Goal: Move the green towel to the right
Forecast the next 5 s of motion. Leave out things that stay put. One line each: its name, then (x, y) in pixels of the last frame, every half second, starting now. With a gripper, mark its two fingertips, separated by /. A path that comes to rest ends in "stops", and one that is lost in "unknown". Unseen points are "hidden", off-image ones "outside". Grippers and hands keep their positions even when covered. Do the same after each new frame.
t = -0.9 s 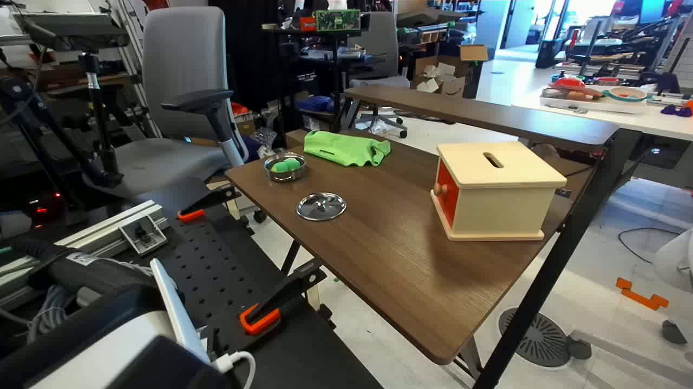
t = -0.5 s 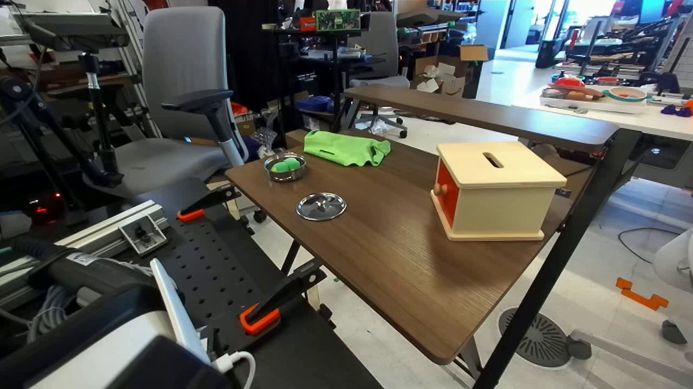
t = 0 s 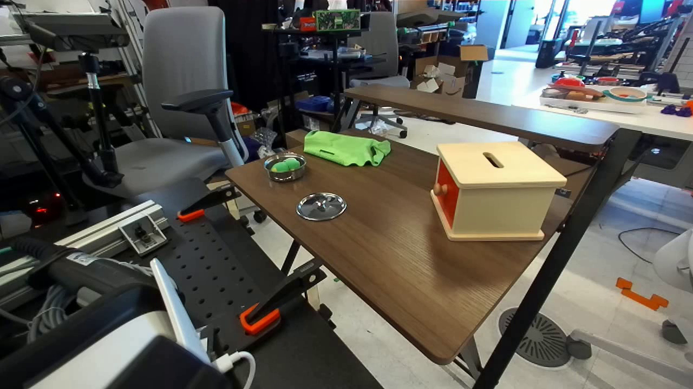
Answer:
gripper: outside outside outside outside outside outside (384, 1)/(333, 9) (352, 33)/(310, 34) (340, 79)/(303, 74) (339, 112)/(307, 110) (349, 124)/(320, 121)

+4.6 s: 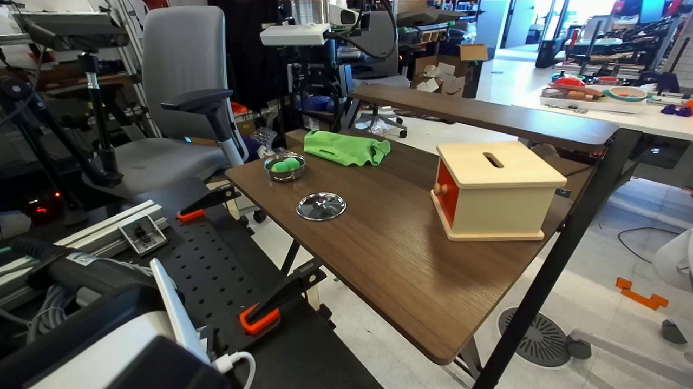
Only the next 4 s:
green towel: (346, 148) (346, 148) (346, 148) (348, 149) (350, 150) (352, 152) (357, 158) (370, 172) (381, 187)
gripper: (339, 114)/(308, 112) (351, 127)/(323, 124) (350, 139)/(324, 135) (352, 149)/(327, 145) (354, 153)/(329, 149) (358, 164)/(332, 159) (361, 175)/(335, 169) (375, 193)/(347, 184) (383, 209)/(354, 198)

